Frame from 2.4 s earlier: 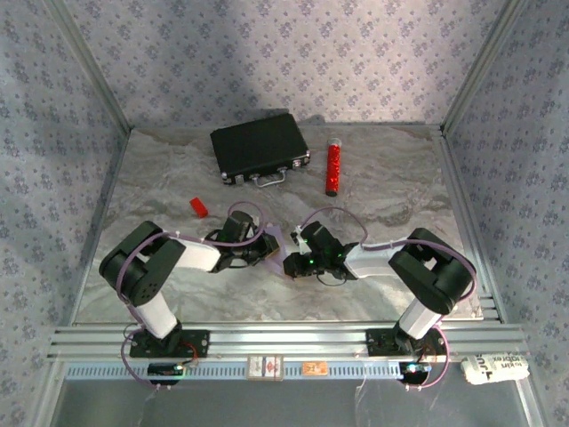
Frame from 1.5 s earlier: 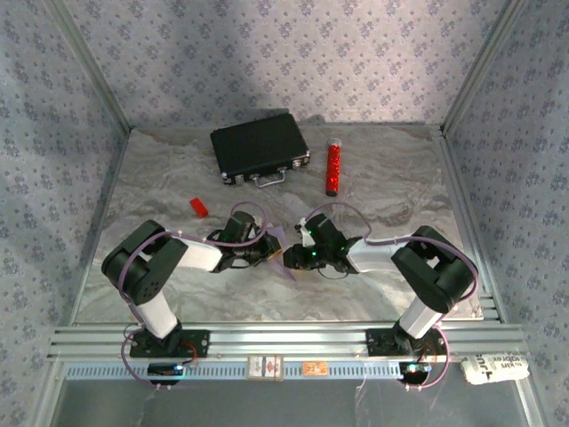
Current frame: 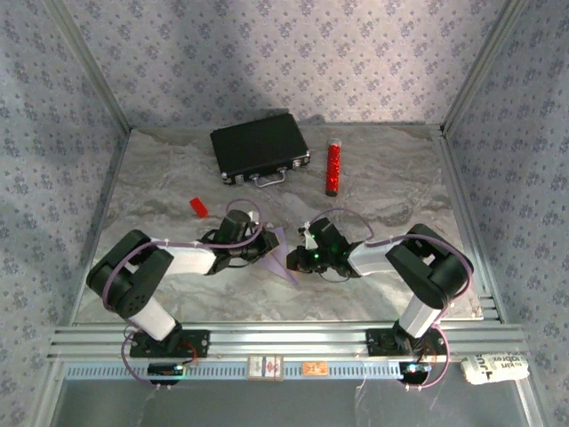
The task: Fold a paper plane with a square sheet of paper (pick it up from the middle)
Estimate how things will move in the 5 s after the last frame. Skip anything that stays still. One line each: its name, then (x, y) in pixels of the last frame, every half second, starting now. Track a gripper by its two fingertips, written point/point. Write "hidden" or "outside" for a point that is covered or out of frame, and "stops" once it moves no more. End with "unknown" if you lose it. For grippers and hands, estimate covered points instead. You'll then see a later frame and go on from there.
robot's right gripper: (286, 264)/(287, 264) (286, 264)/(287, 264) (286, 265)/(289, 266) (289, 269)/(292, 269) (291, 272)/(292, 272) (292, 273)/(295, 273) (295, 275)/(295, 275) (298, 277)/(298, 277) (300, 279)/(300, 279) (302, 282)/(302, 283) (304, 285)/(304, 285)

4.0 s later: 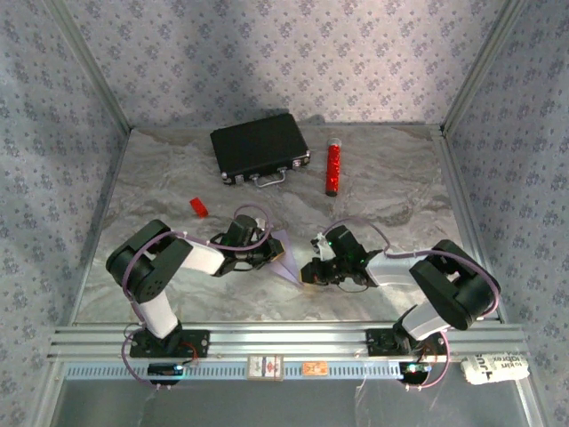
robot's right gripper: (300, 279)/(300, 279) (302, 282)/(302, 283) (304, 285)/(304, 285) (307, 288)/(307, 288) (299, 264)/(300, 264) (283, 268)/(284, 268) (287, 274)/(287, 274) (289, 277)/(289, 277) (298, 286)/(299, 286) (299, 283)/(300, 283) (285, 267)/(286, 267)

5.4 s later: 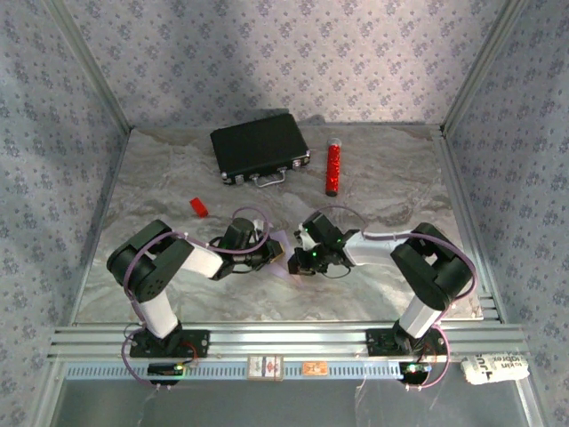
robot's left gripper: (283, 251)/(283, 251) (281, 252)/(281, 252) (285, 260)/(285, 260) (286, 261)/(286, 261) (286, 261)/(286, 261) (280, 254)/(281, 254) (267, 241)/(267, 241) (260, 236)/(260, 236) (257, 229)/(257, 229) (286, 247)/(286, 247) (287, 253)/(287, 253)

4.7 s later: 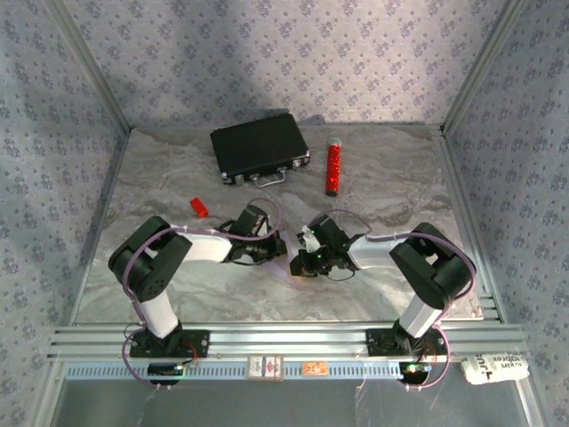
robot's left gripper: (286, 252)/(287, 252) (287, 253)/(287, 253) (288, 253)/(288, 253) (289, 253)/(289, 253) (289, 253)/(289, 253) (289, 253)/(289, 253) (292, 255)/(292, 255) (293, 268)/(293, 268) (291, 266)/(291, 266) (282, 256)/(282, 256) (265, 242)/(265, 242)
robot's right gripper: (290, 273)/(291, 273) (288, 271)/(288, 271) (295, 281)/(295, 281) (306, 291)/(307, 291) (298, 266)/(298, 266) (297, 278)/(297, 278) stops

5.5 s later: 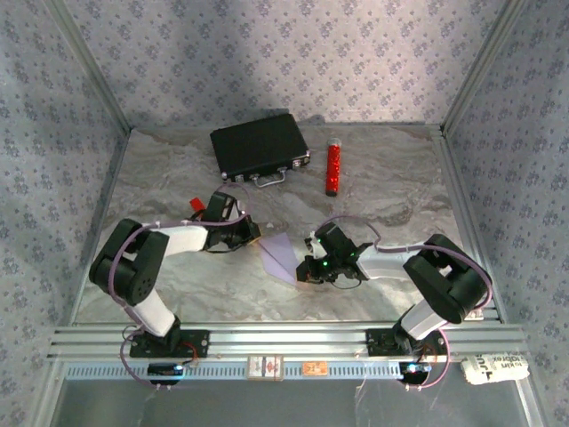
lavender folded paper: (280, 257) (280, 257) (281, 257) (283, 259) (284, 261) (284, 260) (284, 260) (284, 260) (286, 260) (287, 261) (299, 254)
robot's left gripper: (260, 236)/(261, 235) (281, 245)/(282, 244) (285, 254)/(285, 254) (285, 254)/(285, 254) (285, 254)/(285, 254) (285, 253)/(285, 253) (284, 253)/(284, 253) (284, 253)/(285, 253) (284, 253)/(285, 253) (280, 251)/(286, 247) (261, 246)/(268, 243)
robot's right gripper: (297, 279)/(297, 279) (297, 279)/(297, 279) (293, 273)/(293, 273) (294, 278)/(294, 278) (317, 291)/(318, 291) (313, 286)/(319, 288) (309, 285)/(316, 289) (305, 282)/(311, 285) (303, 279)/(307, 281) (306, 279)/(306, 279) (317, 273)/(317, 273)

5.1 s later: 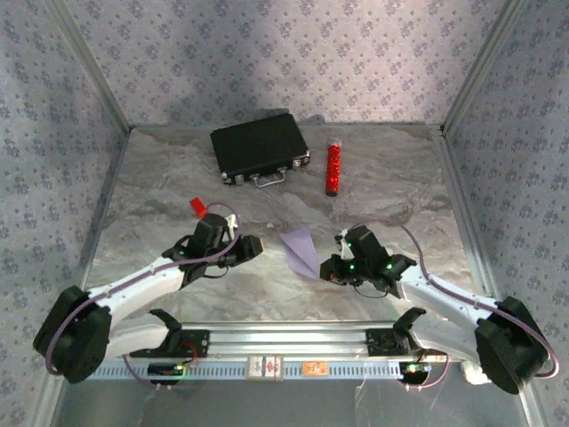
lavender folded paper: (301, 252) (308, 249) (308, 239) (314, 222) (322, 217) (312, 231) (305, 242) (305, 242) (303, 242) (301, 247) (299, 253)
robot's left gripper: (256, 250)/(263, 247) (249, 256)/(256, 252) (248, 256)/(254, 252) (243, 240)/(250, 235) (241, 240)/(248, 234) (238, 242)/(246, 236) (236, 242)/(244, 236) (239, 246)/(246, 240) (243, 245)/(250, 239) (251, 245)/(257, 239) (256, 244)/(260, 240)
robot's right gripper: (319, 274)/(319, 274) (326, 272)/(326, 272) (323, 263)/(323, 263) (325, 241)/(325, 241) (344, 235)/(344, 234) (334, 251)/(335, 251) (313, 266)/(317, 262) (311, 257)/(314, 256) (307, 260)/(309, 260) (297, 262)/(299, 263) (293, 258)/(296, 260)

